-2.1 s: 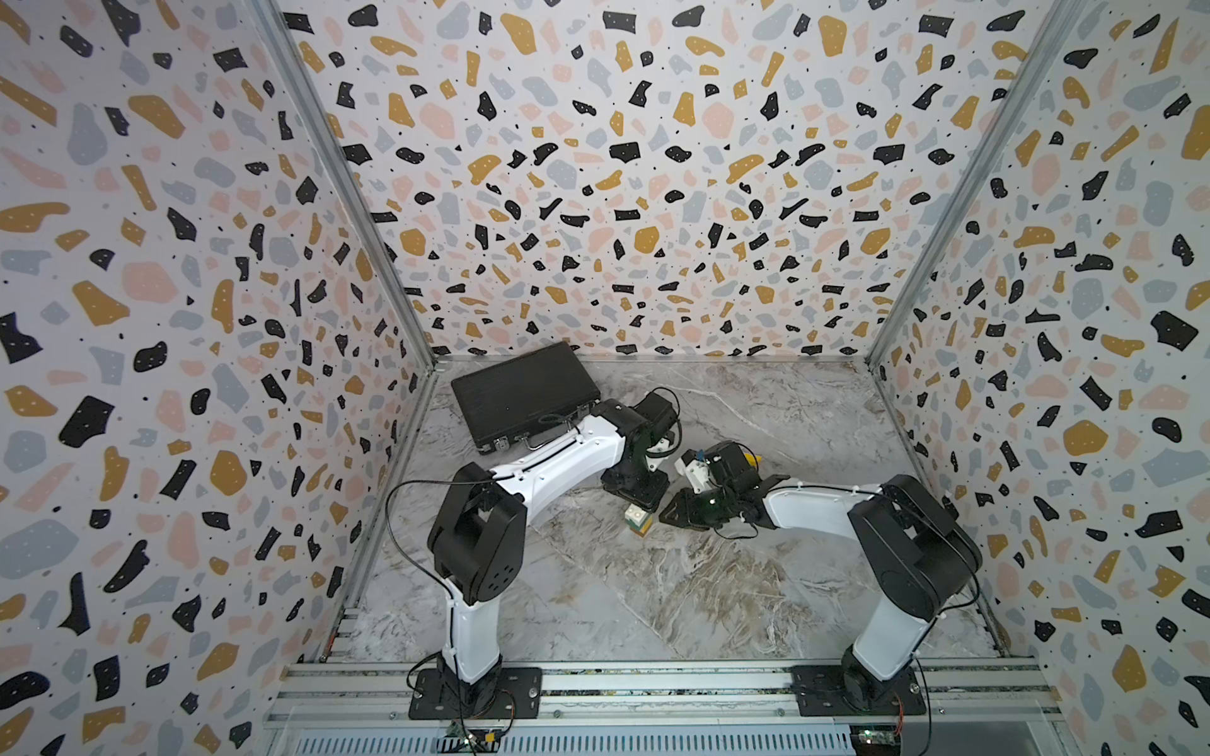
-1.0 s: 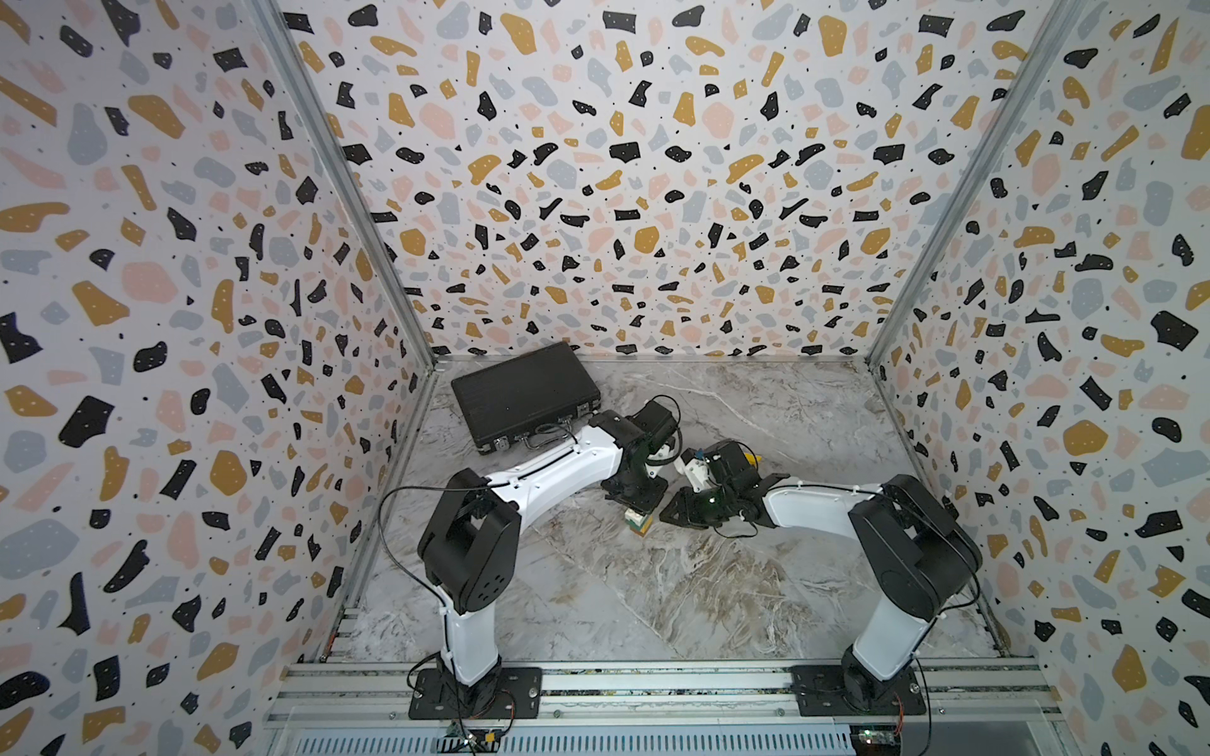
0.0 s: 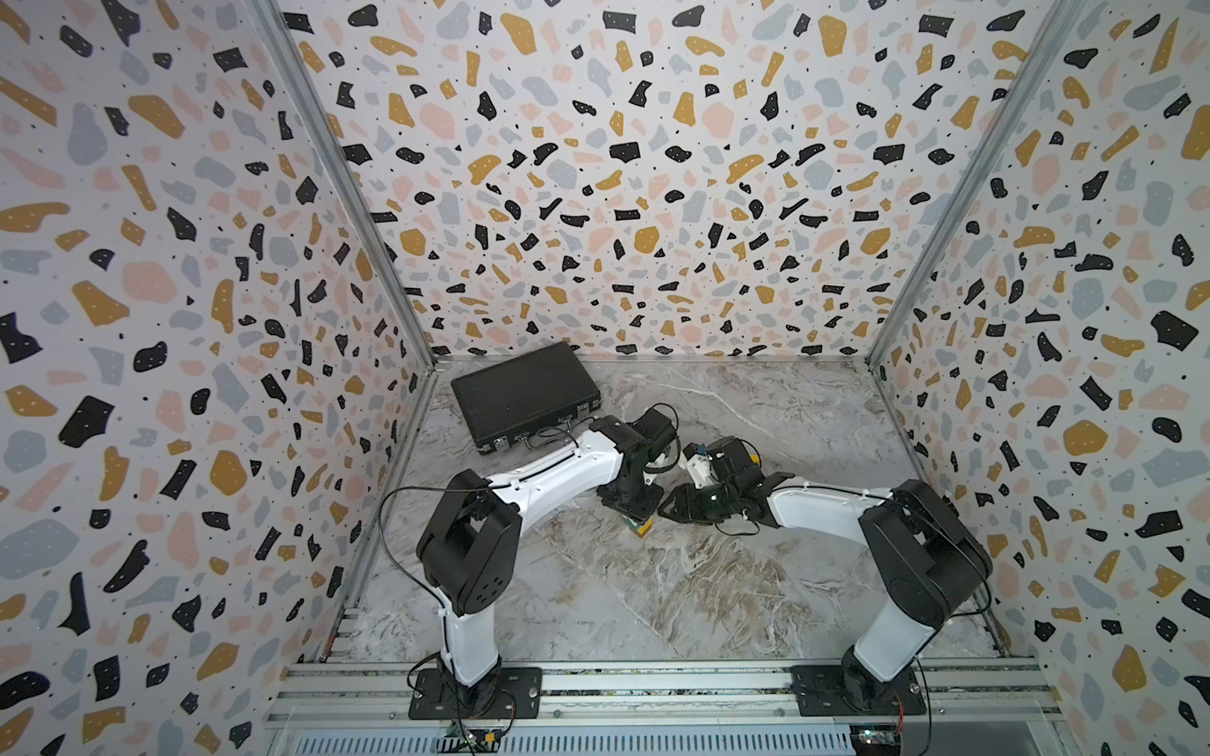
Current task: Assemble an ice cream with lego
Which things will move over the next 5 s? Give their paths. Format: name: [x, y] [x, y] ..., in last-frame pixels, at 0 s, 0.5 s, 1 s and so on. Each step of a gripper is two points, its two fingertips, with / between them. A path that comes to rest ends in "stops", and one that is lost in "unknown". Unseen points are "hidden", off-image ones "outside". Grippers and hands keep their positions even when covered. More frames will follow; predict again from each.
yellow lego brick: [745, 459] hidden [745, 459] [741, 459] hidden hidden [726, 455] [709, 483] [696, 503] stops
robot's left gripper: [625, 508]/[645, 519] [623, 494]/[667, 515] [576, 491]/[623, 506] [567, 486]/[616, 497] stops
robot's right gripper: [658, 512]/[670, 513] [659, 506]/[674, 508] [718, 477]/[749, 487] [734, 456]/[768, 452] [734, 468]/[765, 458] [739, 466]/[758, 460] [724, 465]/[742, 465] [700, 501]/[709, 516] [688, 504]/[698, 522] [692, 500]/[705, 521] [741, 474]/[764, 484]

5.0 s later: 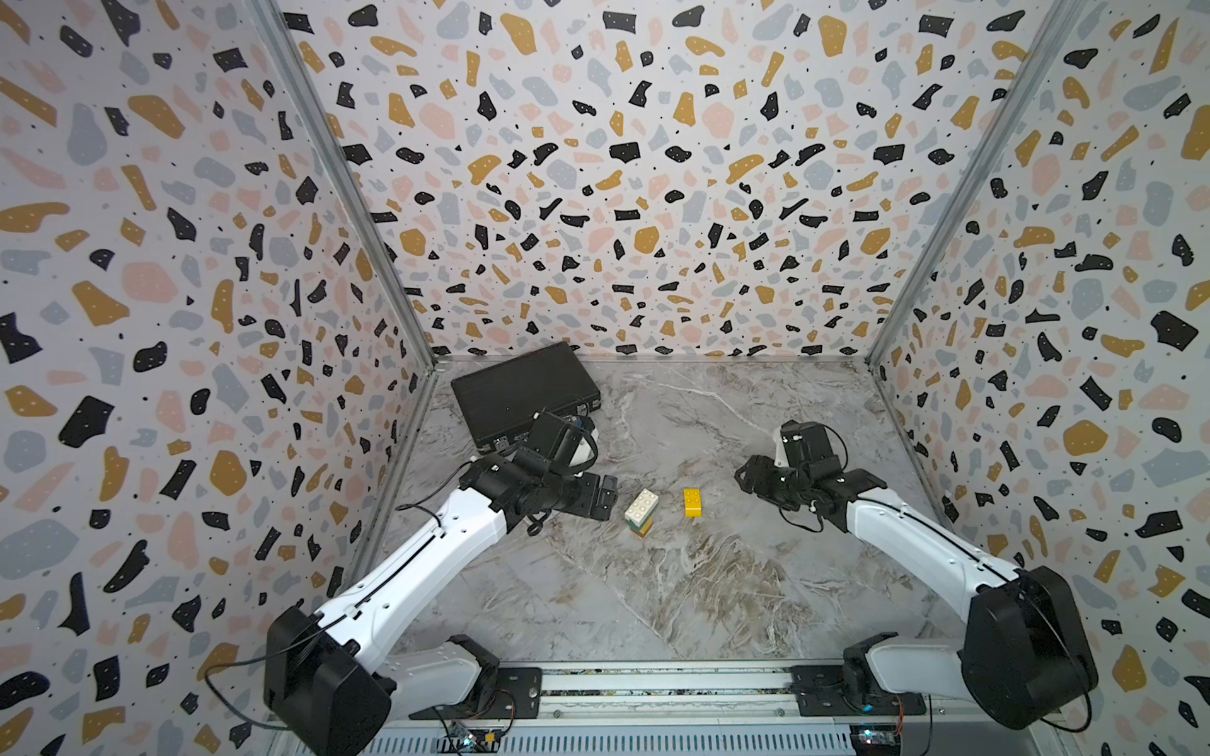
yellow lego brick: [694, 503] [694, 503] [694, 503] [694, 503] [694, 503] [693, 503] [692, 503] [684, 503] [648, 509] [638, 505] [636, 504]
robot's left gripper: [566, 485]/[615, 496] [637, 452]/[687, 471] [682, 475]/[723, 491] [683, 491]/[713, 500] [685, 501]/[705, 506] [684, 499]/[706, 506] [688, 498]/[701, 502] [689, 485]/[702, 492] [646, 509]/[659, 519] [636, 501]/[648, 510] [634, 491]/[647, 500]
robot's right gripper: [737, 475]/[759, 485] [781, 494]/[804, 508] [797, 494]/[816, 511] [798, 491]/[816, 509] [798, 492]/[816, 508] [795, 490]/[812, 506] [794, 491]/[810, 506] [785, 492]/[798, 505] [746, 485]/[756, 494] [714, 481]/[726, 489] [703, 483]/[716, 490]

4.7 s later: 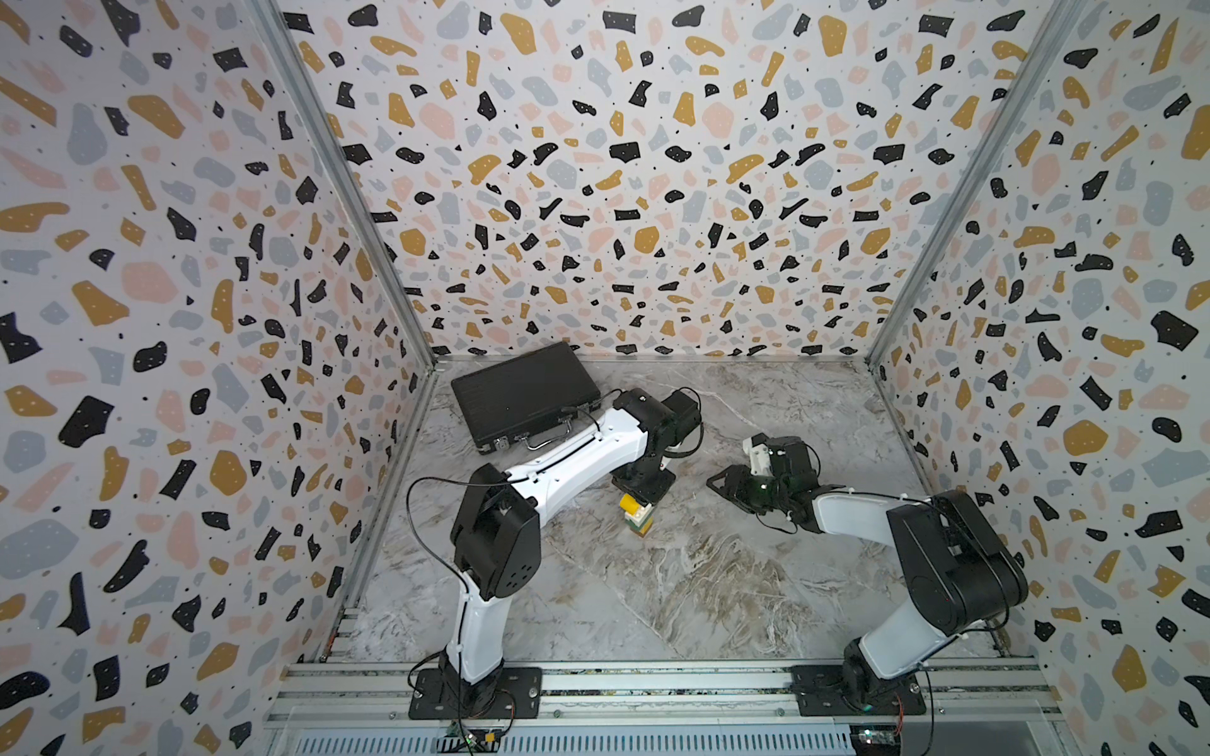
robot's left gripper: [631, 492]/[644, 501] [635, 493]/[648, 501] [635, 496]/[648, 505] [638, 500]/[651, 508] [635, 498]/[648, 505] [635, 497]/[648, 505] [635, 500]/[648, 507] [636, 499]/[649, 507] [636, 501]/[649, 509] [636, 504]/[648, 512] [628, 511]/[651, 525]
robot's right gripper: [708, 482]/[720, 490] [701, 485]/[715, 493] [699, 486]/[713, 493] [688, 489]/[700, 495] [671, 494]/[679, 497] [664, 497]/[671, 500] [659, 499]/[666, 501] [658, 501]/[664, 503] [657, 501]/[664, 503] [658, 502]/[669, 505] [667, 492]/[682, 495]

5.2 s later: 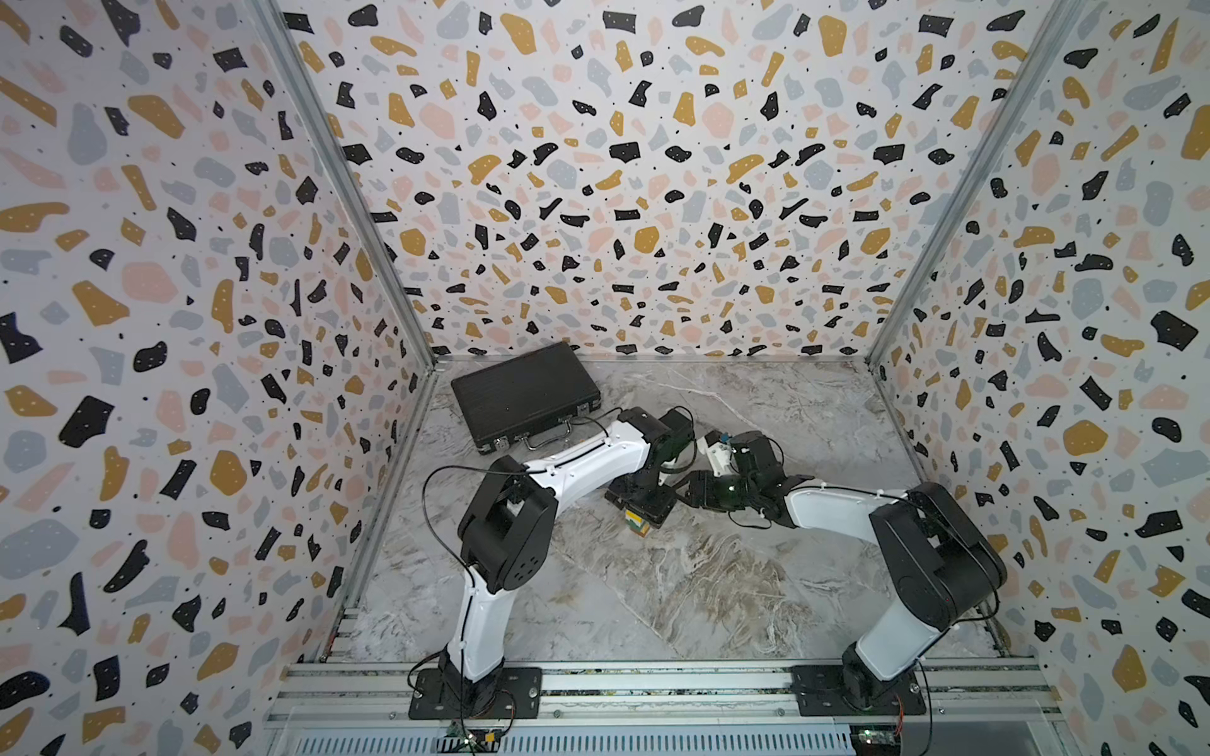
yellow lego brick: [639, 512] [640, 508] [641, 507] [641, 508] [640, 508] [639, 509] [639, 511] [652, 512] [684, 510] [717, 509] [730, 512]
white and green lego stack: [641, 510] [641, 510] [641, 510] [641, 510] [641, 510] [641, 510] [641, 510] [651, 510] [678, 509] [704, 509] [715, 512]
yellow and brown lego piece: [645, 524] [645, 524] [645, 524] [645, 524] [645, 524] [645, 524] [645, 524] [648, 527] [658, 537] [667, 546] [672, 551]
robot's left gripper: [624, 508]/[656, 526] [627, 480]/[655, 495] [625, 489]/[643, 499] [623, 489]/[644, 500] [622, 475]/[664, 496] [626, 499]/[658, 520] [633, 506]/[649, 516] [643, 496]/[659, 501] [663, 506]/[680, 503] [647, 504]/[676, 501] [639, 549]/[682, 558]
robot's right gripper: [670, 491]/[685, 495] [674, 491]/[690, 494] [675, 491]/[689, 494] [675, 491]/[689, 494] [676, 491]/[690, 494] [681, 488]/[695, 492] [683, 487]/[696, 491] [703, 479]/[716, 482] [736, 477]/[751, 483] stops

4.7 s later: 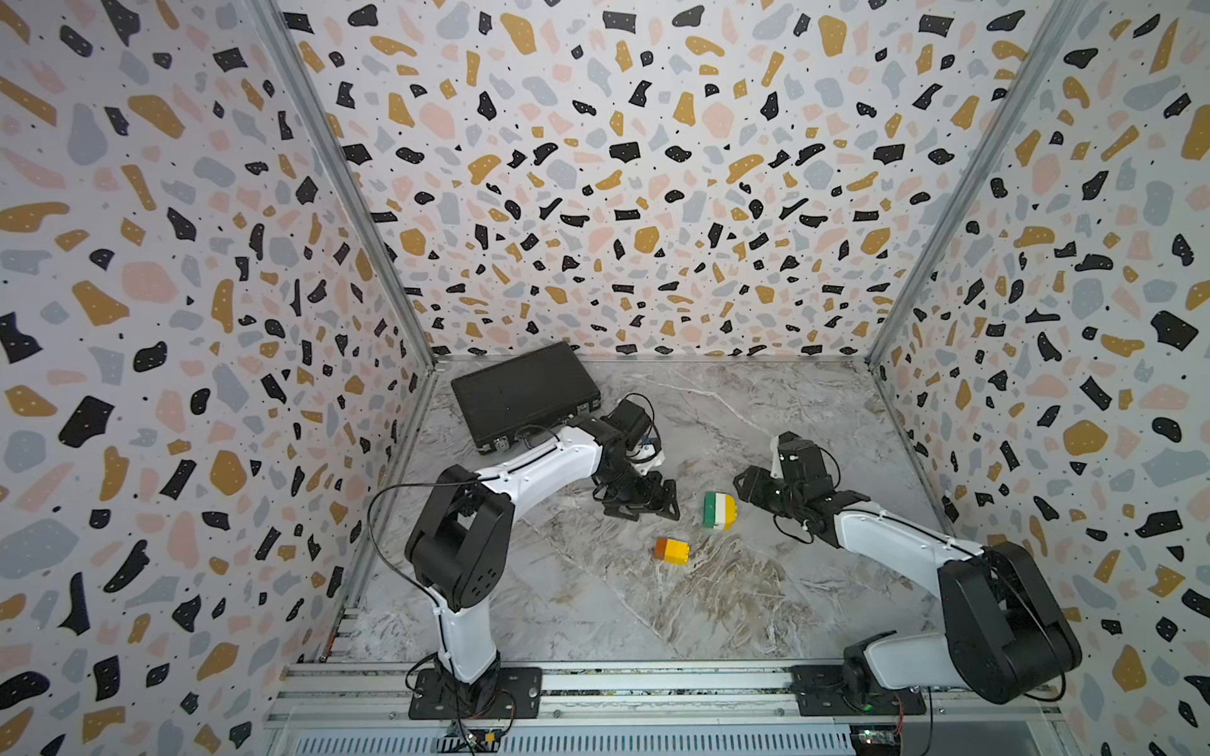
yellow lego brick: [730, 508] [730, 515] [730, 520] [728, 524] [734, 532] [736, 544] stops
white and green lego stack: [715, 508] [715, 515] [714, 521] [713, 528] [718, 537] [721, 549] stops
robot's left gripper: [640, 519]/[679, 519] [635, 547]/[678, 558] [644, 542]/[684, 550] [648, 542]/[679, 540] [657, 548]/[683, 541] [666, 556]/[689, 547] [669, 555]/[692, 548] [670, 555]/[695, 551] [669, 558]/[694, 554] stops
robot's right gripper: [736, 480]/[756, 489] [723, 487]/[750, 496] [716, 502]/[749, 507] [708, 509]/[740, 511] [712, 521]/[740, 525] [713, 533]/[741, 545] [709, 526]/[734, 540] [707, 523]/[733, 537] [711, 522]/[735, 537] [716, 529]/[745, 541] [728, 541]/[754, 546]

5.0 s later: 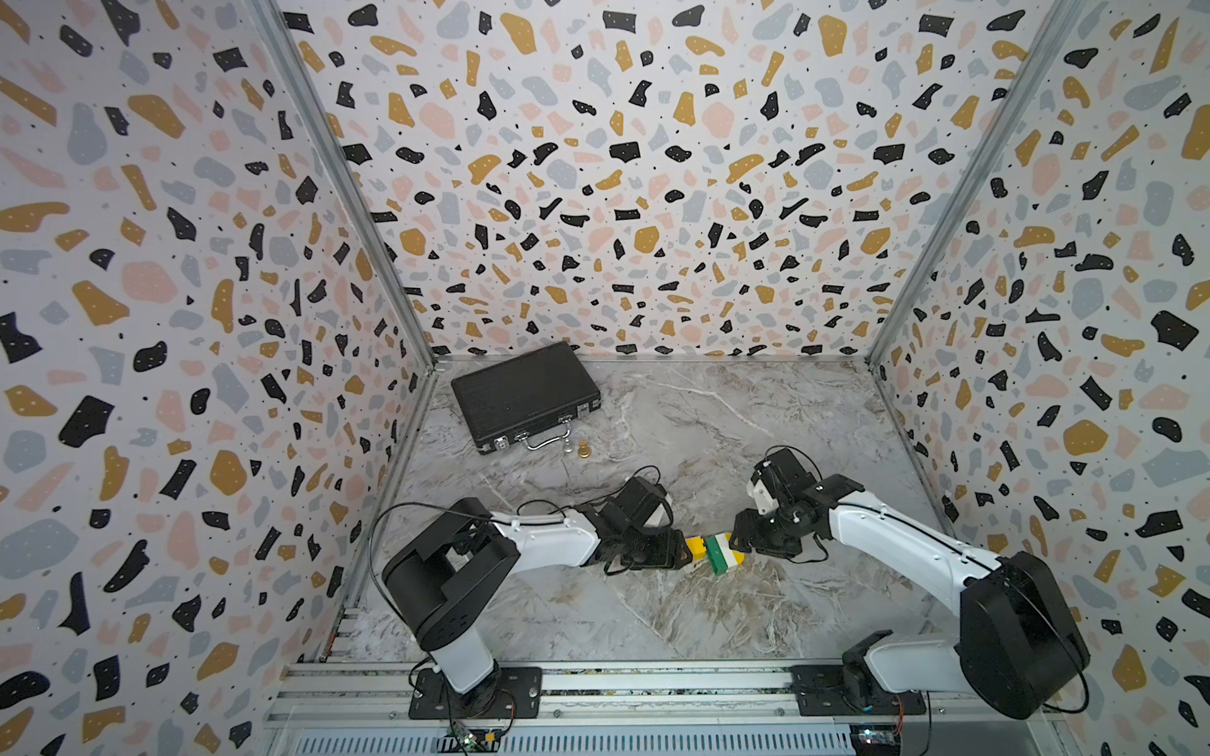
robot's right gripper: [730, 546]/[755, 550] [729, 575]/[743, 578] [722, 569]/[734, 572] [733, 558]/[747, 561] [728, 533]/[748, 537] [720, 528]/[749, 533] [714, 538]/[749, 535] [711, 536]/[741, 541] [709, 535]/[735, 545] [729, 532]/[754, 540] [723, 578]/[724, 578]

